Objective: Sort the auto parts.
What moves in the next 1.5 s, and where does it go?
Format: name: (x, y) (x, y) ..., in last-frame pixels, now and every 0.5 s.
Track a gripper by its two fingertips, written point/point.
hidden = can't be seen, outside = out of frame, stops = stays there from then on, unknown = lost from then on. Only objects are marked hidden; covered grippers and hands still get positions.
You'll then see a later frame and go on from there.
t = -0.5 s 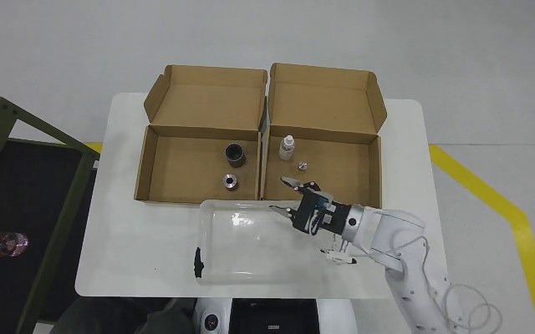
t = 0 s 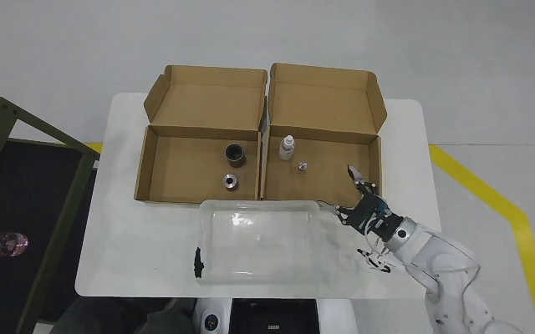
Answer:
robot's right gripper: (316, 205)/(346, 167) (352, 208)/(393, 172) (358, 210)/(406, 173) (358, 210)/(406, 173)

